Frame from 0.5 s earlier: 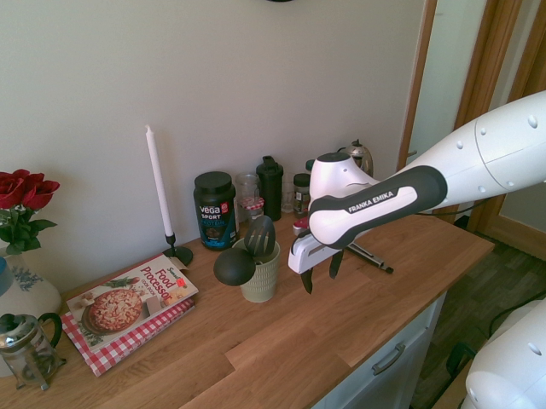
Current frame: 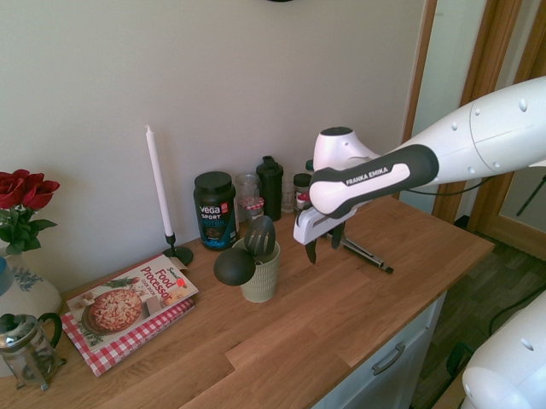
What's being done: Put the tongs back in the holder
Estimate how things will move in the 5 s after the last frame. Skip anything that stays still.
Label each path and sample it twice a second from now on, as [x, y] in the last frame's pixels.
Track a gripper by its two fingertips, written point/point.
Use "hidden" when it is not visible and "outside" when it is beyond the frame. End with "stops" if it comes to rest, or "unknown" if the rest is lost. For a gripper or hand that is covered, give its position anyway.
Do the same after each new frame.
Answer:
metal tongs with black tips: [348, 246] [348, 246] [348, 246] [348, 246] [348, 246] [347, 247] [343, 243] [329, 210] [315, 176] [291, 160] [261, 185]
robot gripper: [313, 263]/[335, 249] [316, 257]/[337, 243] [320, 251]/[338, 237] [322, 247]/[338, 234] [323, 249]/[336, 236] [325, 248]/[334, 240] [326, 241]/[330, 238] [317, 203]/[321, 200] [307, 165]/[312, 162] [286, 145]/[290, 142] [252, 167]/[257, 164]

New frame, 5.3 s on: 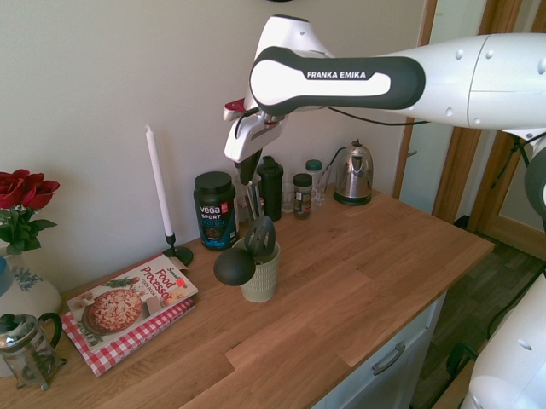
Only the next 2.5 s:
metal tongs with black tips: [253, 203] [251, 216] [249, 221] [247, 225] stops
robot gripper: [244, 184]/[249, 181] [241, 201]/[246, 197] [241, 210]/[246, 207] [241, 219]/[247, 216] [242, 225]/[252, 217] [267, 207]/[287, 197]

